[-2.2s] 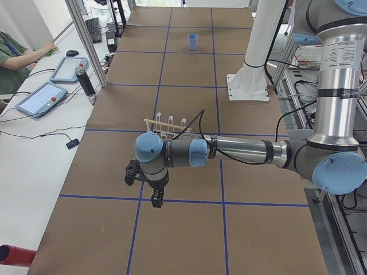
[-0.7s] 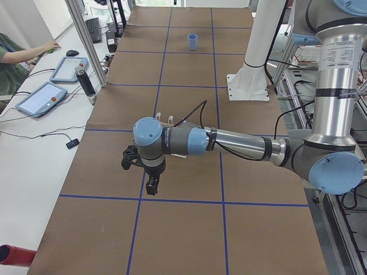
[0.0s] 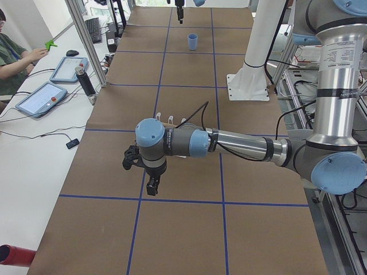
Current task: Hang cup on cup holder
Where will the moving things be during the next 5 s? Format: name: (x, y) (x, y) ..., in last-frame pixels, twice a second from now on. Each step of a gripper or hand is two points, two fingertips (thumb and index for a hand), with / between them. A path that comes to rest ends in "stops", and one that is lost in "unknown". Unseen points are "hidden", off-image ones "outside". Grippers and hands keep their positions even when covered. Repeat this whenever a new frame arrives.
light blue cup: (193, 42) (193, 42) (193, 42) (191, 41) (188, 41) (184, 40) (184, 37) (187, 33) (192, 29) (198, 25) (205, 21)
hand on the left: (44, 50)/(48, 53) (38, 54)/(42, 57) (32, 58)/(36, 61) stops
robot's left gripper: (155, 192)/(161, 172) (155, 192)/(162, 172) (155, 192)/(162, 173) (155, 193)/(162, 173) (155, 193)/(162, 173) (145, 176)/(154, 158) (142, 142)/(146, 125) (151, 109)/(151, 90) (167, 78)/(163, 60) (184, 55)/(181, 37) (198, 43)/(193, 26)
robot's right gripper: (180, 25)/(179, 22) (188, 32)/(185, 30) (191, 37)/(187, 34) (192, 39)/(189, 37) (190, 39)/(190, 38) (183, 37)/(182, 37) (176, 37)/(176, 37) (183, 37)/(183, 38) (192, 31)/(192, 32) (201, 28)/(201, 29) (204, 27)/(204, 27)

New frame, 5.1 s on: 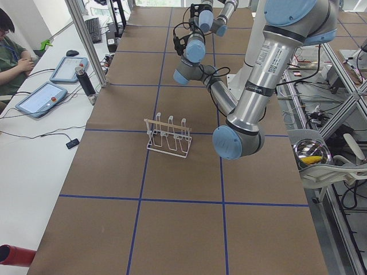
light blue cup: (206, 20) (206, 19) (206, 18) (206, 18) (206, 18) (206, 18) (206, 18) (204, 19) (202, 21) (194, 30) (178, 48)
robot's left gripper: (198, 41)/(194, 24) (203, 37)/(197, 21) (205, 35)/(199, 19) (205, 34)/(200, 18) (206, 33)/(201, 17) (206, 33)/(202, 18) (207, 32)/(203, 19) (208, 31)/(204, 19) (208, 31)/(204, 20) (196, 40)/(194, 28) (181, 57)/(179, 44)
robot's right gripper: (204, 27)/(204, 27) (205, 26)/(205, 27) (205, 26)/(205, 27) (205, 26)/(205, 27) (205, 26)/(205, 27) (204, 26)/(204, 27) (204, 26)/(204, 27) (202, 23)/(202, 27) (201, 17)/(200, 32) (186, 21)/(184, 32) (166, 27)/(162, 28)

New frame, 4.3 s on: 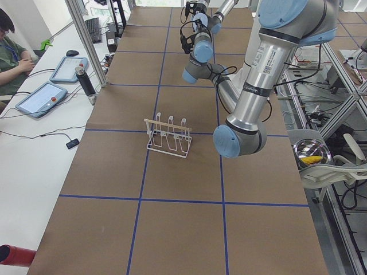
light blue cup: (201, 22) (185, 40) (170, 58) (162, 75) (160, 90) (158, 97) (157, 103) (158, 106) (159, 108) (159, 112) (160, 117)
robot's left gripper: (203, 34)/(200, 22) (187, 50)/(186, 37) (173, 64)/(172, 52) (163, 79)/(164, 68) (160, 90)/(163, 81) (156, 97)/(161, 89) (155, 102)/(160, 95) (156, 104)/(160, 98) (156, 107)/(161, 100) (156, 111)/(161, 104) (155, 113)/(161, 104)
robot's right gripper: (195, 18)/(194, 32) (174, 25)/(170, 30) (161, 26)/(158, 23) (161, 19)/(157, 13) (168, 16)/(165, 9) (172, 16)/(170, 10) stops

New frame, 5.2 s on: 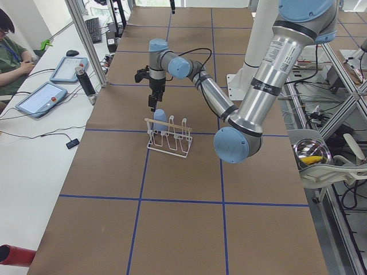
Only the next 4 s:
robot's left gripper: (153, 112)/(160, 103) (144, 129)/(150, 116) (145, 169)/(150, 152) (147, 206)/(151, 186) (152, 212)/(154, 190) (150, 209)/(152, 187) stops
robot's right gripper: (173, 16)/(172, 10) (176, 13)/(175, 8) (182, 8)/(182, 4) (185, 7)/(185, 3) stops

